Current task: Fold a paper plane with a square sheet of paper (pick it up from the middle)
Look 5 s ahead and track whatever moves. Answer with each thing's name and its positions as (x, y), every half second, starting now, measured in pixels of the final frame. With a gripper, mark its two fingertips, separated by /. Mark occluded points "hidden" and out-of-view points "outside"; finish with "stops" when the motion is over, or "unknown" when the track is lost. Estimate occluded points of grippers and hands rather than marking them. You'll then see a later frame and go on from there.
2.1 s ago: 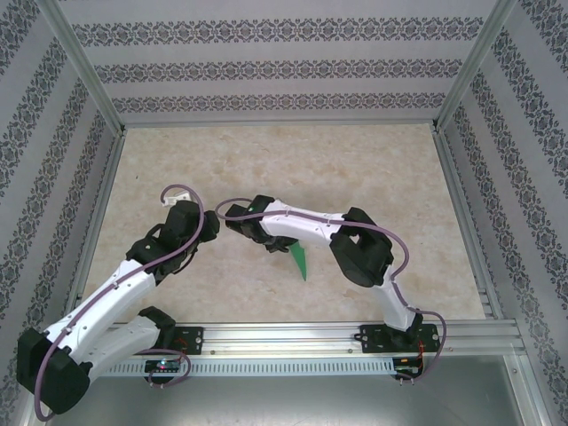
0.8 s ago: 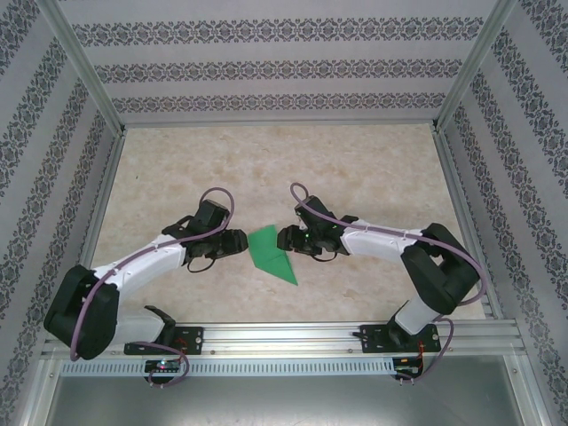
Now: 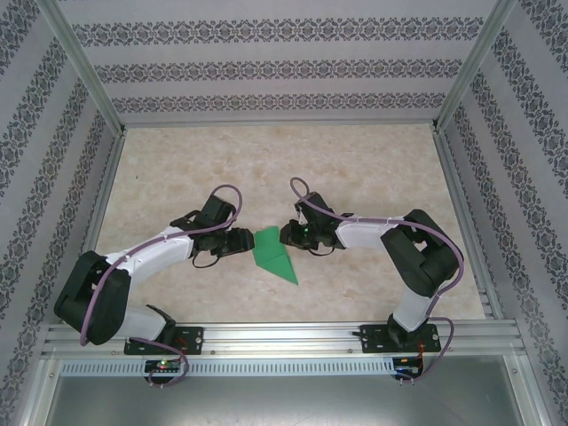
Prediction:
robot's left gripper: (237, 249)/(251, 245) (239, 249)/(253, 245) (241, 251)/(256, 247) (242, 250)/(256, 246) (245, 252)/(259, 248) (248, 266)/(262, 259) (259, 262)/(271, 254) (256, 265)/(269, 256) (257, 266)/(269, 257) (261, 265)/(271, 257) (264, 262)/(272, 256)
robot's right gripper: (281, 240)/(285, 242) (287, 243)/(292, 245) (277, 256)/(292, 256) (278, 256)/(286, 256) (288, 255)/(292, 257) stops

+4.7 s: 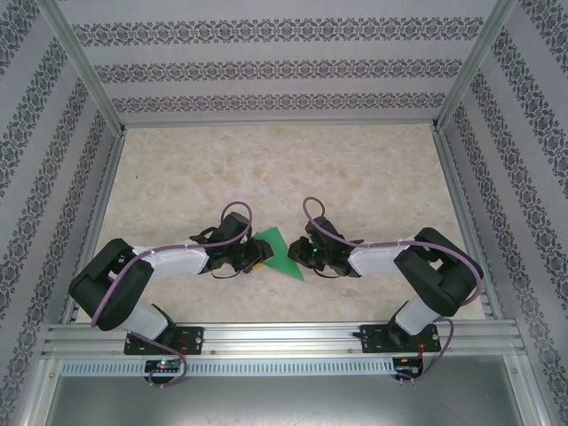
green folded paper: (278, 253) (279, 252) (279, 250) (279, 250) (279, 250) (279, 250) (279, 250) (279, 250) (279, 248) (277, 245) (275, 242)
robot's left gripper: (263, 263)/(272, 256) (266, 259)/(273, 254) (272, 251)/(275, 249) (273, 248)/(275, 246) (272, 248)/(273, 247) (273, 248)/(274, 247) (273, 248)/(274, 247) (272, 248)/(274, 247) (270, 247)/(274, 246) (255, 231)/(264, 227) (255, 235)/(266, 231)
robot's right gripper: (289, 254)/(292, 256) (288, 254)/(292, 256) (295, 255)/(302, 258) (291, 256)/(301, 252) (275, 276)/(283, 266) (275, 270)/(280, 264) (277, 266)/(279, 263) (278, 266)/(280, 263) (281, 263)/(281, 263) (277, 258)/(277, 258) (275, 254)/(275, 254)

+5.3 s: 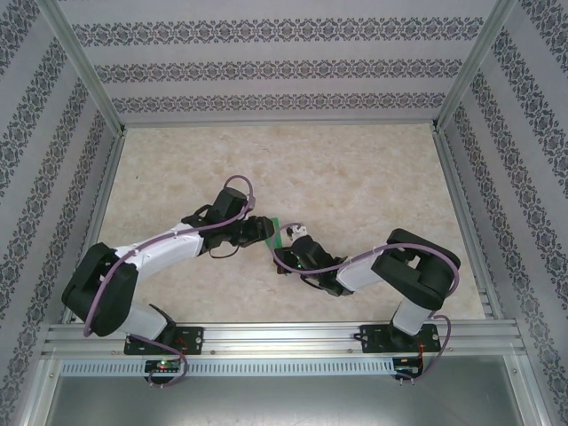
robot's left gripper: (262, 237)/(273, 232) (252, 235)/(272, 227) (252, 242)/(271, 232) (256, 243)/(269, 235) (260, 242)/(263, 239) (260, 242)/(263, 240) (260, 241)/(263, 239) (257, 241)/(263, 237) (243, 227)/(255, 221) (245, 233)/(256, 228) (254, 236)/(265, 230)
robot's right gripper: (274, 253)/(274, 253) (273, 255)/(274, 255) (269, 259)/(270, 258) (265, 261)/(269, 259) (262, 272)/(273, 261) (268, 266)/(275, 258) (269, 263)/(272, 259) (272, 258)/(272, 258) (267, 256)/(267, 256) stops

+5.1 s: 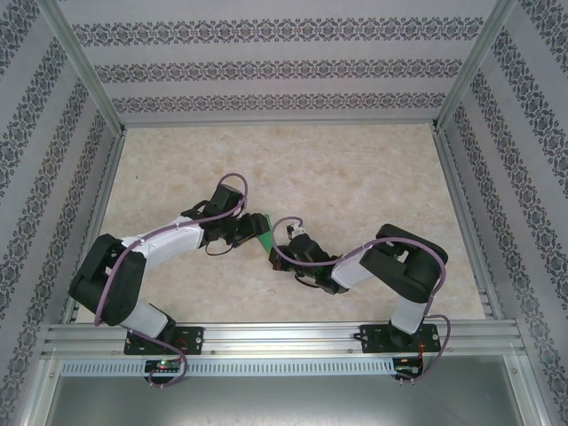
robot's left gripper: (252, 238)/(266, 230) (247, 239)/(266, 229) (252, 239)/(260, 235) (254, 239)/(258, 237) (254, 238)/(258, 236) (253, 240)/(257, 237) (241, 226)/(255, 219) (242, 232)/(253, 226) (259, 235)/(269, 229) (266, 239)/(275, 234) (267, 239)/(276, 234)
robot's right gripper: (270, 254)/(270, 254) (264, 256)/(267, 256) (260, 262)/(269, 257) (262, 270)/(272, 260) (262, 263)/(269, 256) (266, 256)/(266, 256) (269, 258)/(269, 258) (270, 253)/(270, 253) stops

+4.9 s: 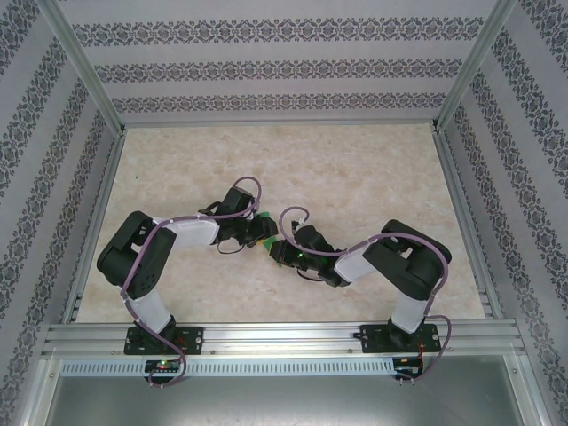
robot's right gripper: (270, 251)/(272, 252) (274, 253)/(275, 254) (277, 255)/(280, 257) (280, 258)/(281, 259) (284, 262)/(286, 263) (285, 262)/(287, 263) (275, 252)/(275, 252) (274, 256)/(274, 256) (278, 261)/(278, 261) (284, 268)/(284, 268) (273, 250)/(273, 250)

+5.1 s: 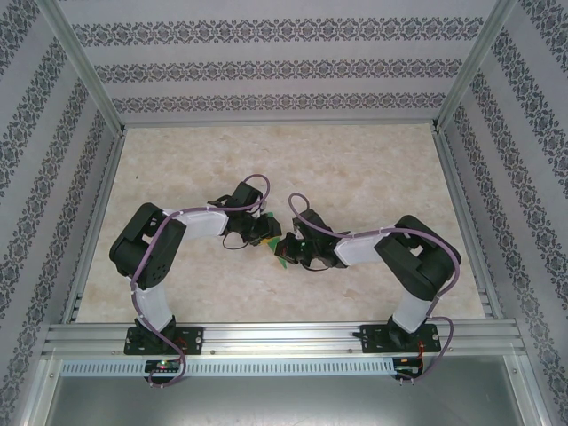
robot's left gripper: (271, 240)/(279, 235) (271, 240)/(279, 235) (270, 239)/(278, 235) (269, 237)/(280, 232) (268, 234)/(279, 230) (271, 240)/(280, 237) (267, 232)/(276, 229) (266, 230)/(274, 227) (261, 226)/(269, 222) (249, 213)/(258, 209) (252, 203)/(259, 201)

